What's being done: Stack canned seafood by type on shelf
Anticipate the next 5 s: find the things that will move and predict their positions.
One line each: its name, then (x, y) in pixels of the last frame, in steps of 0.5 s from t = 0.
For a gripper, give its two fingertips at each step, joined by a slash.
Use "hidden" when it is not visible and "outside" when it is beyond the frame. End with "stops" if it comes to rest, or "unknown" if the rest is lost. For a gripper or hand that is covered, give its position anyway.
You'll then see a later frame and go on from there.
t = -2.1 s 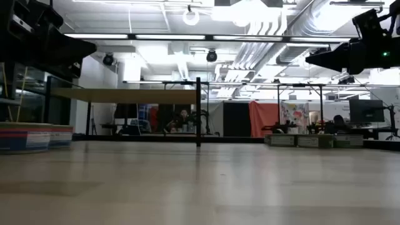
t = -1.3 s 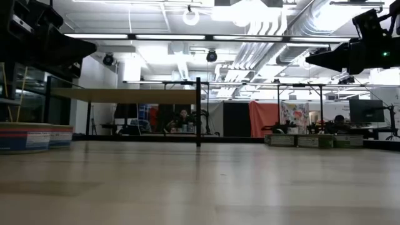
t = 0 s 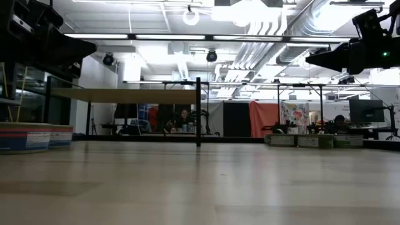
green tuna can: (315, 141) (315, 141) (315, 141) (315, 141) (315, 141) (315, 141) (315, 141) (315, 141) (315, 141) (315, 141) (304, 144)
robot's left gripper: (94, 41)/(94, 41) (94, 41)/(94, 41) (94, 41)/(94, 41) (94, 41)/(94, 41) (94, 20)/(94, 20) outside outside outside outside outside outside
robot's right gripper: (304, 61)/(304, 61) (304, 61)/(304, 61) (311, 27)/(311, 27) (281, 29)/(281, 29) (239, 12)/(239, 12) (255, 36)/(255, 36) (311, 108)/(311, 108) (313, 127)/(313, 127) (318, 134)/(318, 134) (316, 138)/(316, 138) (309, 142)/(309, 142)

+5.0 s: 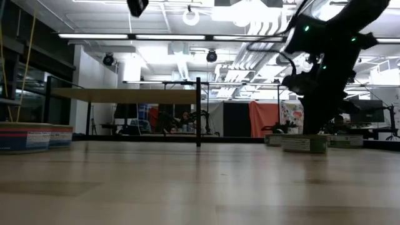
green tuna can: (304, 144) (246, 144) (226, 144) (226, 144) (221, 139) (217, 133) (219, 134) (226, 142) (225, 142) (225, 142) (223, 140)
robot's left gripper: outside (190, 44)/(190, 44) (194, 106)/(194, 106) (214, 121)/(214, 121) (201, 133)/(201, 133) (190, 141)/(190, 141) (160, 113)/(160, 113) (188, 94)/(188, 94) (210, 128)/(210, 128) (204, 134)/(204, 134) (209, 132)/(209, 132)
robot's right gripper: (309, 142)/(309, 142) (243, 134)/(243, 134) (267, 118)/(267, 118) (260, 153)/(260, 153) (238, 134)/(238, 134) (213, 104)/(213, 104) (218, 78)/(218, 78) (258, 125)/(258, 126) (249, 139)/(249, 139) (240, 133)/(240, 133) (247, 142)/(247, 142)

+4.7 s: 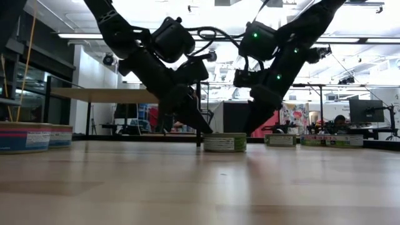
green tuna can: (225, 142) (222, 138) (218, 133) (214, 131) (209, 129) (200, 128) (200, 128) (190, 110) (178, 76) (180, 72) (177, 77)
robot's left gripper: (205, 134)/(205, 134) (209, 132)/(209, 132) (202, 132)/(202, 132) (198, 134)/(198, 134) (164, 128)/(164, 128) (142, 52)/(142, 52) outside outside outside outside outside
robot's right gripper: (243, 136)/(243, 136) (247, 144)/(247, 144) (239, 125)/(239, 125) (214, 97)/(214, 97) (224, 70)/(224, 70) (225, 76)/(204, 83) (219, 101)/(193, 103) (212, 125)/(195, 123) (160, 39)/(160, 38) (182, 75)/(184, 71) (177, 77)/(179, 72)

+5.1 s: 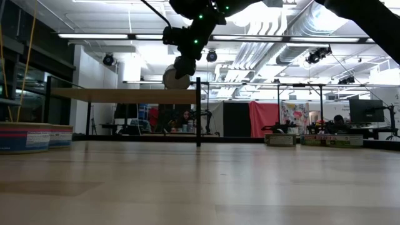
green tuna can: (176, 77) (177, 87) stops
green pull-tab tuna can: (281, 140) (281, 140) (281, 140) (281, 140) (281, 140) (274, 141) (250, 143) (213, 144) (200, 145) (192, 134) (192, 127)
robot's left gripper: outside outside outside outside outside outside (167, 31)/(167, 31) (166, 96)/(166, 96) (184, 131)/(184, 131) (180, 133)/(180, 133) (174, 139)/(174, 139)
robot's right gripper: (177, 78)/(179, 72) (175, 79)/(178, 70) (178, 48)/(183, 48) (247, 63)/(247, 64) (273, 121)/(273, 121) (272, 138)/(272, 138) (249, 138)/(249, 138) (205, 96)/(205, 96) (235, 139)/(235, 139) (223, 132)/(223, 132) (197, 89)/(197, 89)

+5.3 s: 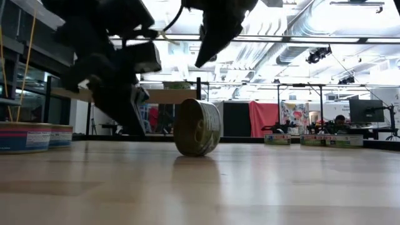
green pull-tab tuna can: (197, 128) (203, 127) (207, 127) (204, 112) (191, 38) (181, 55) (179, 71) (179, 74) (178, 76) stops
robot's left gripper: (141, 129)/(141, 129) (121, 111)/(121, 111) (132, 92)/(132, 92) (138, 47)/(138, 47) outside outside outside outside outside outside outside
robot's right gripper: (199, 68)/(198, 68) (198, 67)/(217, 83) (194, 103)/(223, 115) (204, 109)/(213, 113) (190, 34)/(195, 41) (176, 57)/(180, 64) (177, 61)/(185, 74) (173, 60)/(182, 75) (173, 61)/(183, 77) (186, 47)/(196, 63) (275, 77)/(289, 87)

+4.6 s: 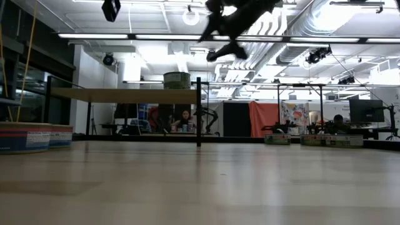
green and white tuna can: (344, 141) (344, 141) (344, 141) (339, 142) (307, 143) (247, 144) (202, 145) (200, 142) (195, 136) (190, 129) (187, 126)
robot's left gripper: outside outside outside outside (141, 6)/(141, 6) (169, 56)/(169, 56) (174, 100)/(174, 100) (183, 120)/(183, 120) (170, 131)/(170, 131) (166, 135)/(166, 135) (170, 133)/(170, 133)
robot's right gripper: (199, 43)/(209, 58) (295, 99)/(312, 105) (340, 127)/(345, 126) (341, 137)/(342, 137) (314, 142)/(314, 141) (236, 137)/(236, 137) (228, 115)/(228, 115) (235, 146)/(235, 146) (224, 135)/(224, 135) (205, 104)/(205, 104) (196, 95)/(196, 95)

